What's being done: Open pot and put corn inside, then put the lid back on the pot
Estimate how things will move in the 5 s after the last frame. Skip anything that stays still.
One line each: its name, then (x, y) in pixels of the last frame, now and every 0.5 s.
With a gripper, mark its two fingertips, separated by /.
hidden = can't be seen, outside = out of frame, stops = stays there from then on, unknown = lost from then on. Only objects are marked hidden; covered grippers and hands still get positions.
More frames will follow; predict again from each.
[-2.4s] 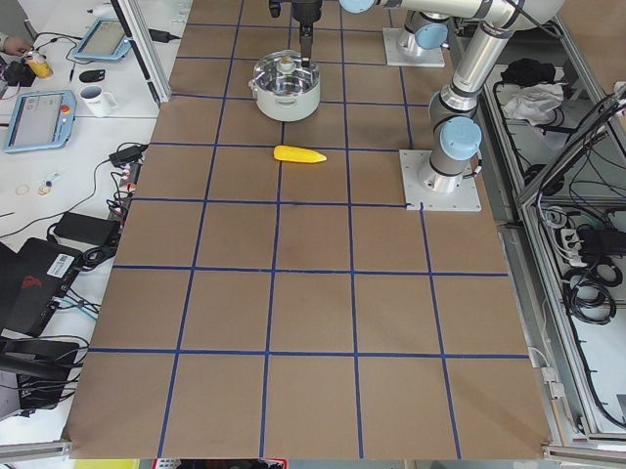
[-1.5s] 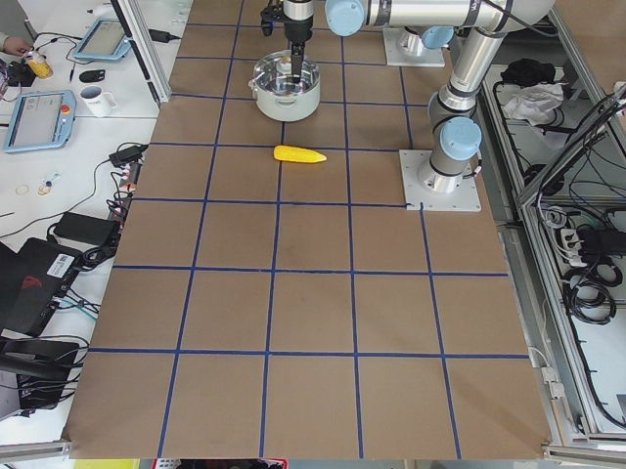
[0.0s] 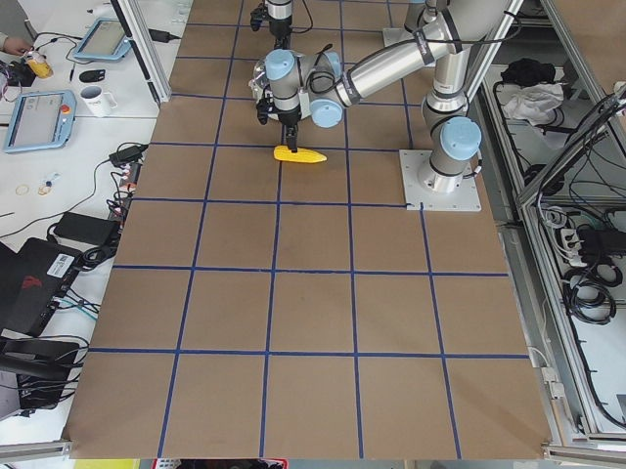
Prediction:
yellow corn cob: (298, 154) (298, 154) (298, 155) (298, 155) (296, 149) (291, 126) (290, 93) (289, 59) (290, 62) (292, 65) (293, 69)
glass pot lid: (287, 72) (287, 72) (289, 62) (291, 50) (293, 27) (294, 2) hidden hidden hidden hidden hidden
robot's left gripper: (295, 152)/(296, 132) (293, 158)/(294, 139) (292, 162)/(293, 143) (294, 163)/(295, 150) (293, 159)/(293, 151) (282, 128)/(282, 121) (283, 78)/(284, 71) (283, 64)/(283, 57) (285, 64)/(285, 58) (288, 67)/(288, 61) (289, 75)/(289, 69)
robot's right gripper: (280, 69)/(284, 54) (281, 70)/(285, 57) (282, 68)/(285, 59) (283, 58)/(286, 50) (289, 21)/(292, 13) outside outside outside outside stops

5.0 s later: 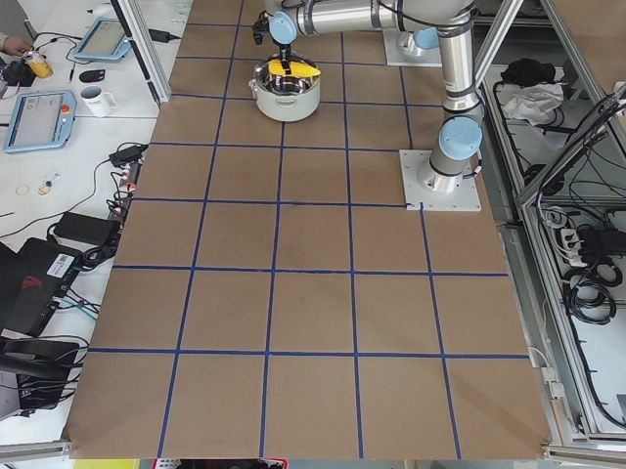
yellow corn cob: (293, 68) (291, 75) (288, 81) stops
robot's left gripper: (289, 74)/(289, 68) (289, 80)/(290, 72) (288, 81)/(289, 67) (286, 75)/(288, 59) (280, 76)/(283, 59) (282, 60)/(286, 44) (279, 58)/(284, 42) (280, 59)/(284, 43) (276, 65)/(279, 48) (272, 79)/(273, 60) (272, 80)/(273, 61)
robot's right gripper: outside outside outside outside outside (288, 34)/(290, 25) (285, 63)/(287, 55) stops

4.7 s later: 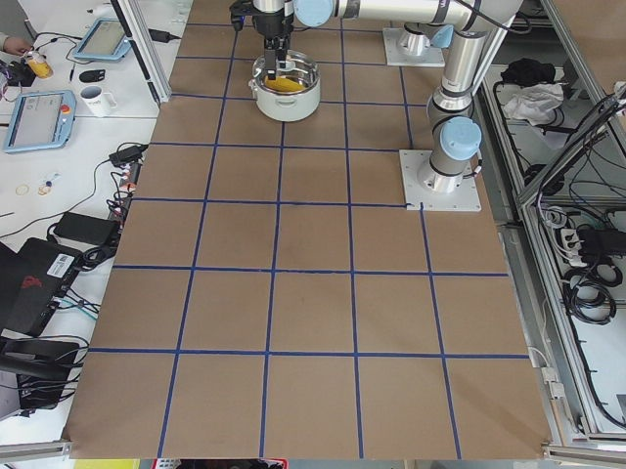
robot's right gripper: (282, 66)/(284, 58) (282, 67)/(284, 59) (283, 68)/(285, 60) (284, 69)/(285, 61) (284, 68)/(286, 60) (285, 68)/(287, 60) (283, 67)/(285, 59) (274, 40)/(278, 26) outside outside outside

